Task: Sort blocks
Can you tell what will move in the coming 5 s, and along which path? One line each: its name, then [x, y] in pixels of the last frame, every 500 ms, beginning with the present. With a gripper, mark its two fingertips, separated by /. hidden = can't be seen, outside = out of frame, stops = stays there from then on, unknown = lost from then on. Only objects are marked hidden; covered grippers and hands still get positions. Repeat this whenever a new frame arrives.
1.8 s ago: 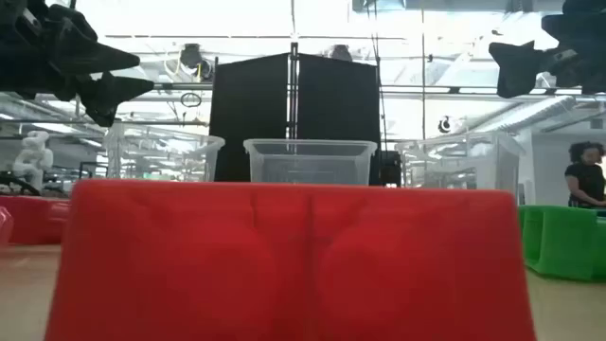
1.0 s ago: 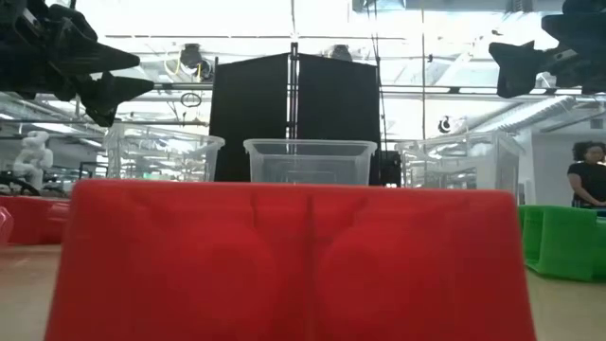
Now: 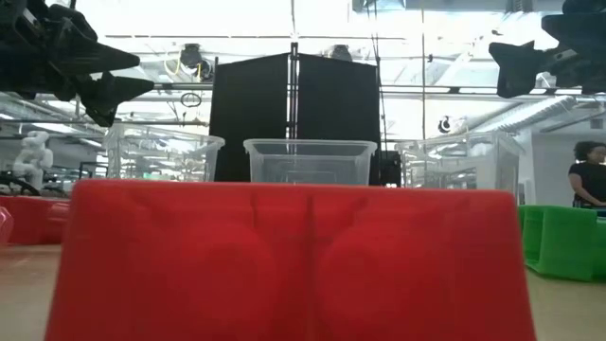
robot's left gripper: [148, 87]/[134, 65] [148, 87]/[134, 65] [150, 69]/[136, 46] [141, 8]/outside [139, 3]/outside outside outside outside outside outside outside
robot's right gripper: [539, 21]/[488, 46] [541, 10]/[488, 47] outside outside outside outside outside outside/[574, 50] outside outside outside

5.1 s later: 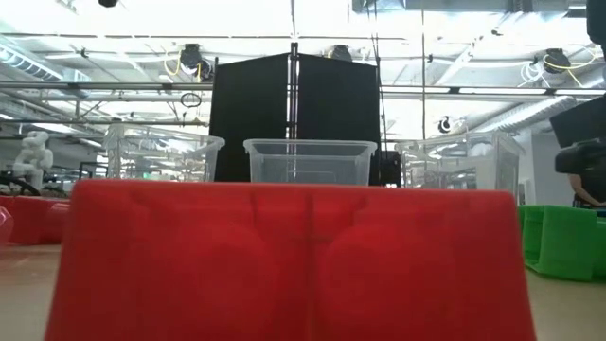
green block: hidden [585, 163] [455, 58] [458, 100] [461, 143] hidden hidden hidden hidden hidden hidden
robot's right gripper: outside [552, 158]/[534, 164] [426, 55]/[435, 58] [453, 75]/[466, 76] [441, 149]/[452, 150] [414, 119]/[439, 127] outside/[404, 35] [431, 58]/[412, 94] [459, 183]/[412, 189] [472, 217]/[418, 219] [487, 263]/[436, 252]

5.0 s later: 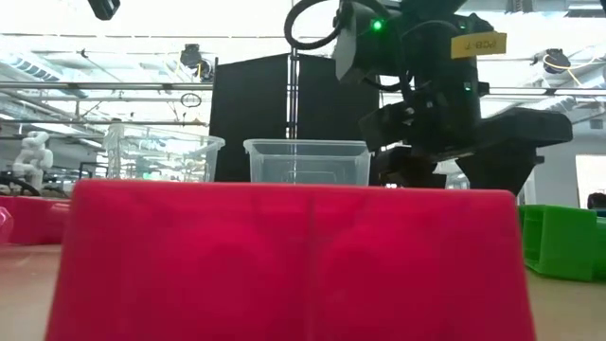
blue block: hidden hidden [325, 59] [323, 96] [319, 157] hidden hidden hidden hidden hidden hidden
robot's right gripper: [487, 263]/[436, 252] [457, 229]/[417, 223] [342, 93]/[339, 96] [308, 91]/[324, 95] [304, 145]/[323, 149] [285, 53]/[293, 70] [247, 107]/[245, 107] [251, 185]/[237, 168] [263, 221]/[248, 199] [256, 218]/[248, 208] [212, 125]/[212, 119]

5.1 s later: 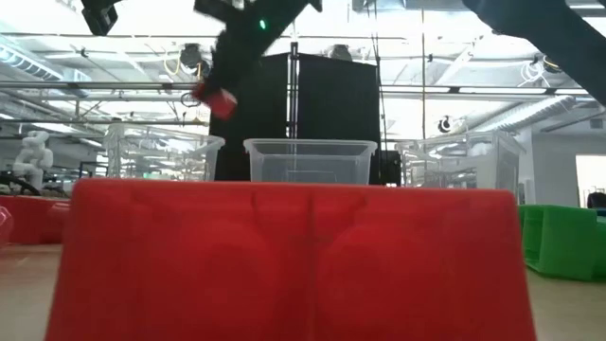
red block: [215, 99] [198, 97] [179, 130] [169, 158] hidden hidden hidden hidden hidden hidden hidden
robot's left gripper: outside outside outside outside outside outside outside [161, 1]/outside stops
robot's right gripper: [199, 91]/[204, 88] [178, 87]/[188, 87] [168, 106]/[179, 107] [165, 101]/[185, 101] [182, 20]/[193, 30] [176, 104]/[166, 106] [186, 203]/[167, 189] [209, 223]/[190, 209] [213, 221]/[203, 212] [207, 204]/[203, 201] [215, 153]/[197, 140]

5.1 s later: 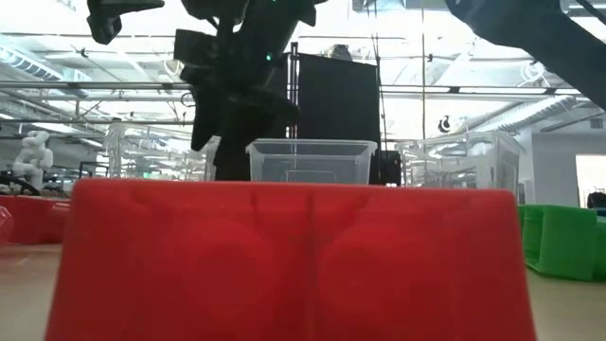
red block: hidden hidden hidden hidden hidden [186, 100] [184, 79] [180, 84] [178, 118] [182, 152] hidden
robot's right gripper: [215, 160]/[195, 145] [169, 171]/[167, 155] [148, 154]/[164, 149] [155, 216]/[171, 207] [165, 220]/[172, 217] [177, 137]/[184, 138] [186, 94]/[194, 97] [176, 86]/[184, 91] [172, 104]/[180, 109] [170, 103]/[190, 114] [214, 41]/[228, 49]

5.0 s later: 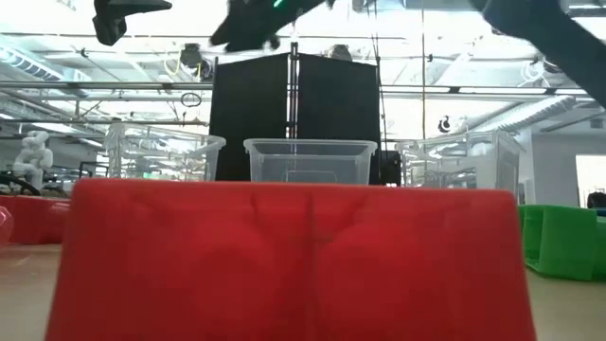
long green block: hidden hidden hidden hidden hidden hidden [485, 140] [442, 69] [454, 74] hidden hidden
robot's left gripper: [170, 5]/outside [171, 7]/outside [173, 10]/outside [175, 13]/outside stops
robot's right gripper: [214, 41]/[228, 49] [378, 13]/[364, 45] [532, 129]/[504, 141] [544, 187]/[501, 190] [525, 250]/[484, 244] [510, 230]/[492, 229] [496, 178]/[486, 185] [395, 48]/[401, 54] [448, 100]/[458, 96] [433, 122]/[450, 118] [390, 85]/[400, 97]

